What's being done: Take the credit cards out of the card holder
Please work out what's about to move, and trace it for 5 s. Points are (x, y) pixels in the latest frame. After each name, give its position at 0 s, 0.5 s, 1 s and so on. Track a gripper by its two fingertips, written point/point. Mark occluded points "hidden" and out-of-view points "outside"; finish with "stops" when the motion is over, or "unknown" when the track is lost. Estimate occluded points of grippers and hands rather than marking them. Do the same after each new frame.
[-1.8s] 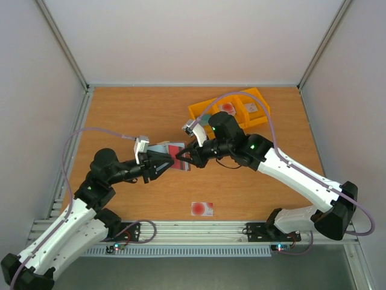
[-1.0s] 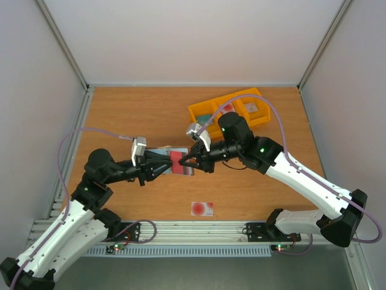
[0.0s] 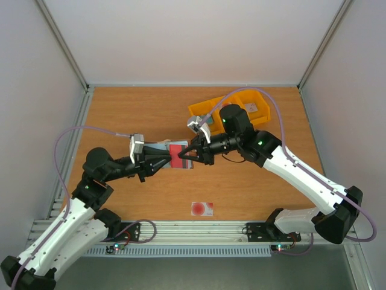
brown card holder with clear sleeves: (171, 155) (170, 155) (169, 155) (168, 155) (168, 154) (171, 158) (178, 172) (183, 179) (184, 168) (185, 152) (186, 154)
red and white credit card: (178, 156) (176, 156) (175, 156) (174, 156) (173, 155) (176, 159) (182, 170) (186, 176) (189, 166) (191, 151) (192, 153)
robot's left gripper: (171, 154)/(172, 158) (166, 149)/(167, 156) (166, 156)/(166, 164) (166, 157)/(166, 158) (166, 154)/(167, 157) (169, 158)/(169, 158) (176, 180)/(176, 180) (176, 180)/(176, 180) (164, 157)/(174, 164) (168, 152)/(173, 163) (173, 163)/(173, 163)
robot's right gripper: (178, 157)/(178, 155) (174, 149)/(174, 147) (174, 156)/(173, 153) (174, 157)/(173, 155) (173, 157)/(173, 155) (177, 160)/(176, 158) (182, 180)/(182, 177) (187, 176)/(187, 176) (195, 155)/(195, 154) (198, 147)/(198, 146) (197, 151)/(196, 150)

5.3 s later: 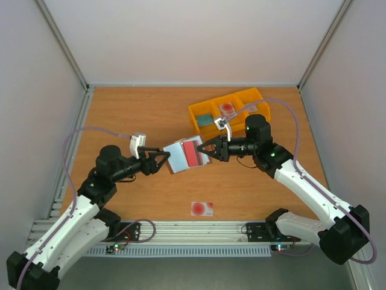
brown card holder with clear sleeves: (187, 155) (189, 148) (182, 150) (178, 152) (177, 154) (177, 155) (177, 156) (178, 157) (179, 156) stops
red and white credit card: (192, 153) (193, 148) (186, 151) (182, 152) (183, 154) (184, 155) (184, 157) (184, 158) (184, 157) (184, 155) (184, 154)
robot's left gripper: (160, 149)/(168, 154) (168, 148)/(173, 154) (174, 151)/(177, 156) (177, 153)/(179, 159) (178, 156)/(178, 156) (178, 159)/(178, 159) (178, 160)/(178, 161) (177, 161)/(177, 161) (177, 162)/(177, 162) (177, 158)/(177, 158) (177, 157)/(177, 157)
robot's right gripper: (198, 150)/(198, 148) (200, 144)/(201, 144) (187, 149)/(187, 147) (186, 149)/(187, 148) (187, 149)/(187, 147) (193, 157)/(193, 150) (195, 158)/(195, 157) (196, 158)/(196, 157) (199, 158)/(199, 157) (199, 158)/(198, 153) (195, 156)/(195, 154)

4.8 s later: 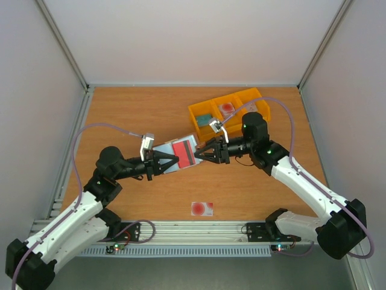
brown card holder with clear sleeves: (177, 154) (177, 154) (180, 154) (185, 153) (194, 153) (204, 160) (212, 166) stops
red and white credit card: (184, 154) (184, 154) (184, 155) (183, 155) (178, 154) (172, 151) (170, 144) (176, 151) (183, 155) (191, 166) (192, 180)
robot's left gripper: (177, 157)/(177, 157) (177, 157)/(177, 157) (176, 157)/(176, 157) (176, 157)/(176, 157) (170, 157)/(170, 157) (166, 157)/(166, 157) (161, 147)/(161, 147) (170, 153)/(170, 153) (172, 156)/(172, 156) (169, 148)/(172, 165) (180, 171)/(180, 183)
robot's right gripper: (196, 158)/(195, 153) (195, 156)/(195, 155) (196, 156)/(196, 156) (202, 153)/(202, 153) (213, 149)/(213, 148) (213, 166)/(213, 166) (226, 162)/(234, 163) (188, 153)/(195, 141) (180, 154)/(180, 154) (194, 167)/(194, 167) (188, 183)/(188, 183)

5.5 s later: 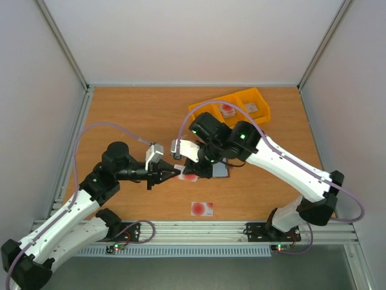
red and white credit card: (186, 173) (149, 132) (135, 128) (134, 129) (142, 123) (164, 113) (226, 109) stops
robot's left gripper: (179, 170)/(179, 170) (144, 132)/(144, 132) (128, 131)/(128, 131) (129, 132)/(129, 132) (128, 132)/(128, 132) (133, 148)/(127, 129) (123, 159)/(132, 145) (119, 154)/(135, 146) (119, 155)/(135, 147) (121, 155)/(137, 147) (146, 152)/(158, 152)
robot's right gripper: (184, 175)/(183, 170) (182, 152)/(181, 140) (148, 149)/(142, 143) (137, 136)/(133, 134) (135, 129)/(135, 129) (172, 107)/(172, 107) (225, 101)/(225, 101) (227, 105)/(227, 105) (228, 103)/(226, 99) (233, 108)/(228, 93) (237, 103)/(251, 90)

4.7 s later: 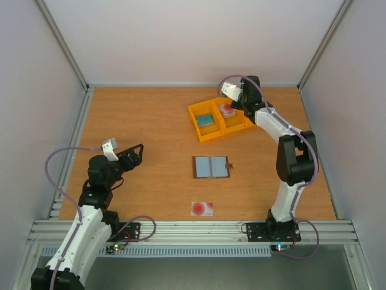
brown card holder with clear sleeves: (211, 167) (211, 167) (209, 167) (205, 166) (200, 161) (195, 157) (190, 152) (187, 149) (185, 150) (180, 149) (180, 146)
robot's left gripper: (127, 151)/(142, 145) (160, 161)/(171, 160) (176, 173)/(190, 168) (191, 171)/(204, 166) (197, 169)/(197, 169) (187, 160)/(187, 160) (179, 154)/(179, 154) (177, 152)/(177, 153) (177, 153)/(177, 153) (176, 151)/(176, 152) (174, 149)/(175, 149)
robot's right gripper: (237, 98)/(238, 79) (231, 133)/(244, 126) (222, 164)/(231, 162) (216, 166)/(223, 164) (213, 166)/(220, 165) (218, 142)/(223, 135) (213, 162)/(214, 146) (212, 151)/(215, 138) (192, 161)/(193, 147) (185, 163)/(187, 145) (185, 159)/(191, 140)

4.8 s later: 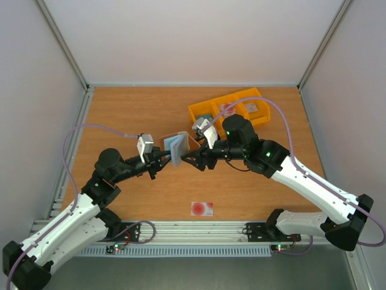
brown card holder with clear sleeves: (179, 147) (180, 144) (182, 148) (196, 143) (193, 144) (192, 154) (188, 164) (193, 157) (194, 155) (196, 160) (197, 164)
robot's left gripper: (175, 150)/(175, 151) (173, 147)/(174, 147) (174, 150)/(174, 151) (173, 150)/(177, 160) (174, 149)/(180, 163) (173, 148)/(180, 163) (178, 155)/(180, 174) (178, 163)/(178, 175) (179, 159)/(179, 165) (179, 166)/(179, 169) (179, 163)/(179, 168)
robot's right gripper: (183, 162)/(187, 143) (183, 160)/(194, 135) (191, 147)/(191, 146) (204, 143)/(204, 143) (201, 145)/(201, 144) (200, 156)/(200, 155) (200, 165)/(200, 165) (204, 150)/(204, 150) (206, 153)/(206, 153) (210, 162)/(210, 161) (210, 164)/(210, 163)

